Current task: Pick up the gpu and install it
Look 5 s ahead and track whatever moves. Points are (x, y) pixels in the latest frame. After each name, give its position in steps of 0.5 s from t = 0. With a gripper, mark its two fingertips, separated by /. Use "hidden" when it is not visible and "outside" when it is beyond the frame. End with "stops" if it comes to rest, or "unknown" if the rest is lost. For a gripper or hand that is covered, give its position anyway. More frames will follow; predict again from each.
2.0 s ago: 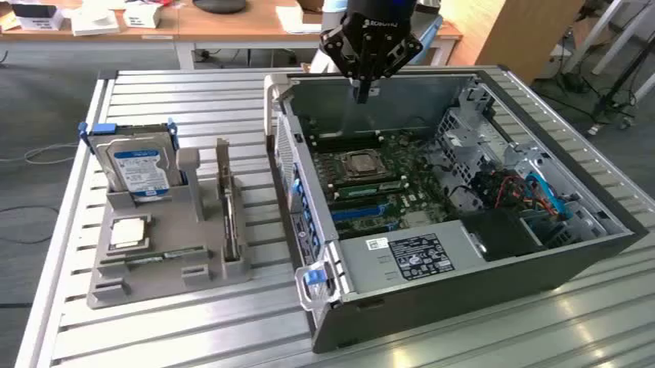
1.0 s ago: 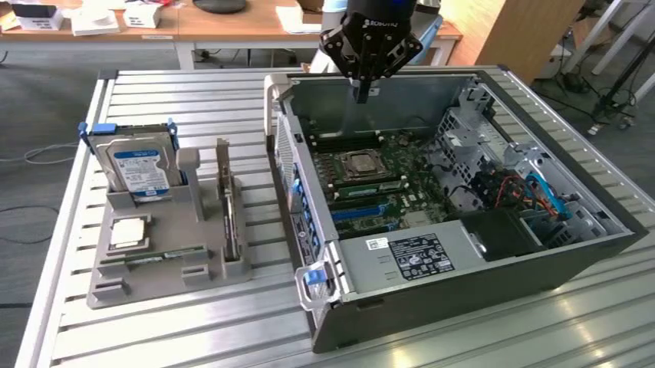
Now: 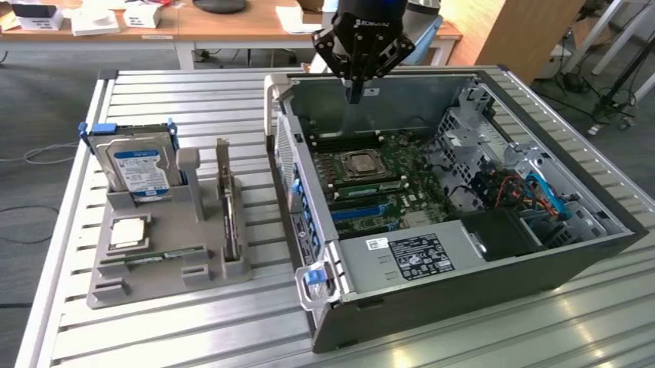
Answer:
gripper: (351, 98)/(351, 98) (342, 99)/(341, 99) (332, 99)/(332, 99) (325, 100)/(324, 100) (316, 100)/(316, 100) (310, 101)/(309, 101) (303, 101)/(303, 101) (298, 101)/(297, 101) (292, 102)/(291, 102) (286, 102)/(285, 102) (276, 103)/(276, 103)

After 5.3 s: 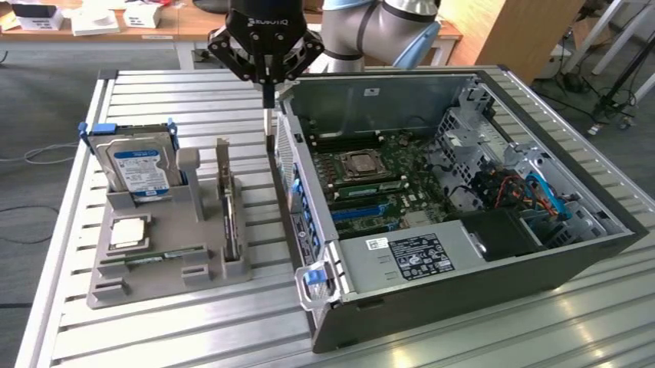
gripper: (270, 103)/(269, 103) (262, 104)/(261, 104) (251, 104)/(250, 104) (240, 105)/(239, 105) (230, 105)/(229, 105) (225, 106)/(224, 106) (224, 106)/(224, 106) (224, 110)/(224, 110) (224, 113)/(223, 113) stops

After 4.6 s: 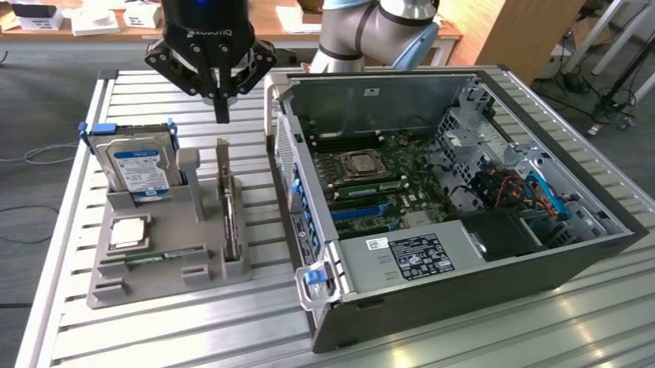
gripper: (224, 118)/(223, 118) (224, 118)/(223, 118) (224, 118)/(223, 118) (224, 118)/(223, 118) (232, 118)/(215, 118) (234, 117)/(212, 118) (234, 117)/(212, 118) (234, 117)/(212, 118) (235, 117)/(211, 118) (238, 118)/(209, 119) (238, 123)/(210, 124)

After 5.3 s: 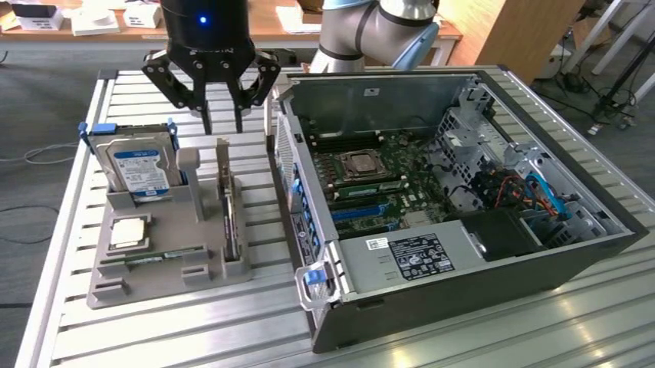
gripper: (238, 127)/(211, 128) (239, 133)/(212, 134) (239, 137)/(212, 138) (239, 140)/(212, 141) (240, 146)/(213, 148) (241, 148)/(213, 150) (241, 151)/(213, 152) (241, 156)/(214, 157) (242, 161)/(215, 162) (242, 165)/(216, 167) (243, 170)/(217, 172)

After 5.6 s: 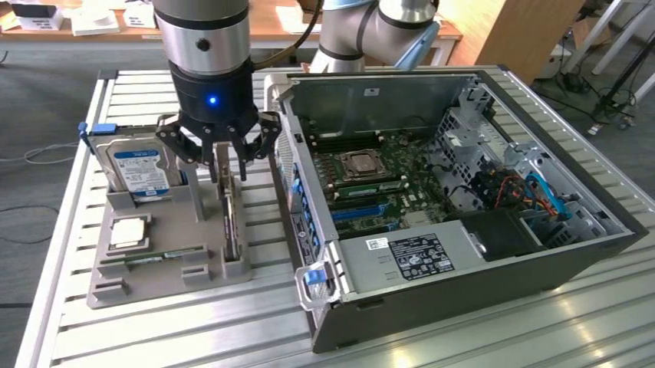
gripper: (243, 174)/(217, 176) (242, 175)/(216, 176) (240, 176)/(215, 177) (241, 180)/(216, 181) (241, 184)/(216, 186) (241, 186)/(217, 187) (241, 186)/(217, 187) (244, 185)/(214, 187) (244, 189)/(215, 191) (245, 192)/(215, 195) (245, 196)/(216, 198)

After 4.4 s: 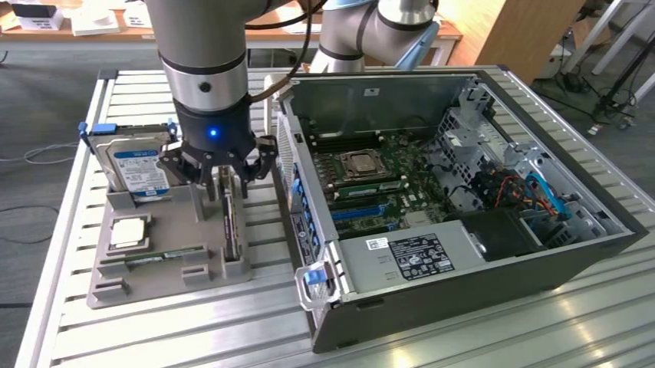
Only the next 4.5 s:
gripper: (245, 192)/(215, 194) (245, 195)/(216, 197) (245, 198)/(216, 201) (245, 199)/(217, 202) (245, 202)/(217, 205) (246, 204)/(217, 206) stops

